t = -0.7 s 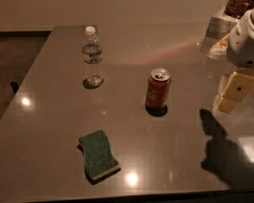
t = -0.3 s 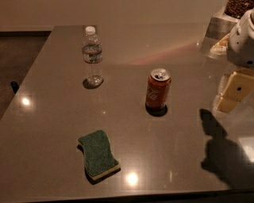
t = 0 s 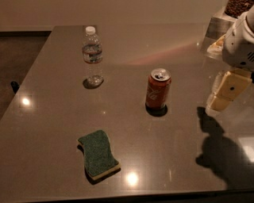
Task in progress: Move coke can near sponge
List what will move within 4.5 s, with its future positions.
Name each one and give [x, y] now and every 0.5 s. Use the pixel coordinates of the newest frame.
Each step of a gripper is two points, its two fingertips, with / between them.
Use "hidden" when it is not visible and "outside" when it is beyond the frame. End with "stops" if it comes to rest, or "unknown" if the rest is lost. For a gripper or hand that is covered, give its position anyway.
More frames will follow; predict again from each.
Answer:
red coke can: [158, 90] [158, 90] [158, 90] [158, 90] [157, 91] [154, 93] [146, 98] [131, 115] [124, 120] [121, 123]
robot gripper: [210, 113]/[208, 51] [194, 108]/[198, 52] [178, 105]/[184, 55] [165, 105]/[170, 58] [157, 100]/[161, 66] [150, 96]/[152, 74] [142, 100]/[143, 78] [126, 118]/[125, 94] [120, 125]/[117, 99] [117, 128]/[114, 101]

